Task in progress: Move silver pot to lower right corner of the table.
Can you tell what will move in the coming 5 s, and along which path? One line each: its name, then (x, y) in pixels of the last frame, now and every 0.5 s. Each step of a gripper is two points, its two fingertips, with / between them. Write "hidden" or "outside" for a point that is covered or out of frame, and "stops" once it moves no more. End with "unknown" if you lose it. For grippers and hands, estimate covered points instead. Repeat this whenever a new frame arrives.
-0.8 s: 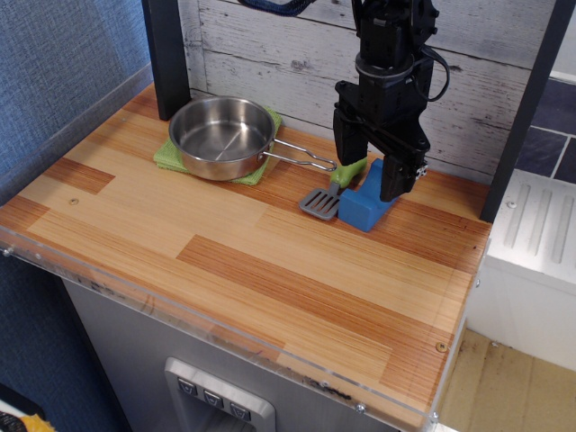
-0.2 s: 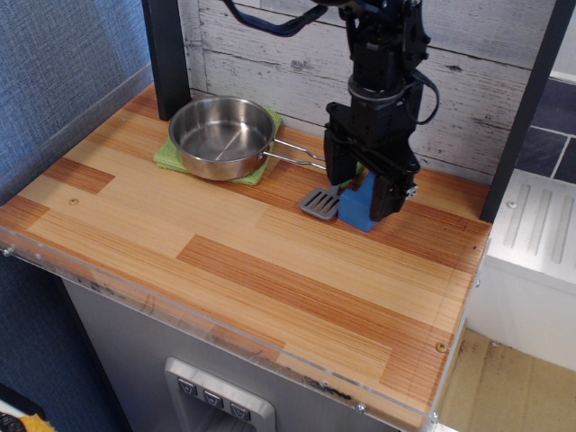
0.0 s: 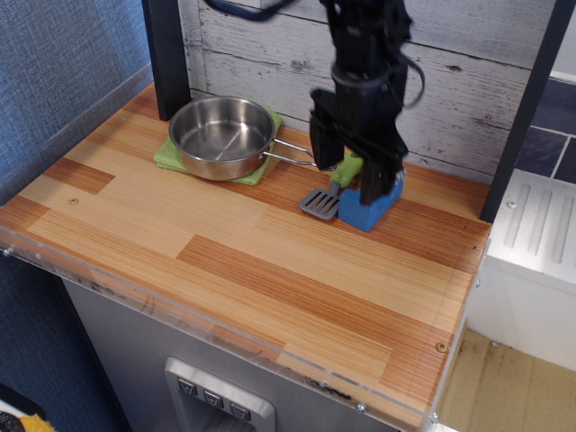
silver pot with wire handle: (226, 139) (226, 139) (226, 139) (226, 139) (225, 139) (214, 138) (205, 139) (211, 134) (228, 154) (289, 228) (349, 270)
black robot gripper: (326, 167)/(369, 203) (255, 136)/(300, 171) (203, 127)/(240, 165) (216, 145)/(237, 186) (212, 160)/(228, 198) (212, 166)/(222, 188) (210, 172)/(216, 184) (218, 170)/(224, 181) (234, 197)/(240, 209) (288, 278)/(292, 291) (343, 323)/(346, 337)

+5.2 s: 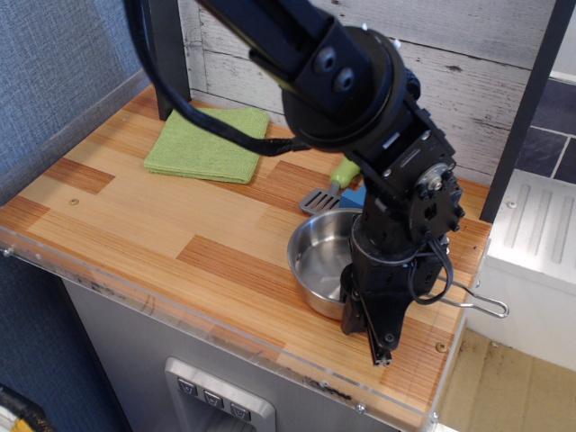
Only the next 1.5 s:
black robot gripper: (349, 320)/(352, 333) (345, 295)/(354, 335) (331, 280)/(347, 347) (320, 219)/(340, 289)

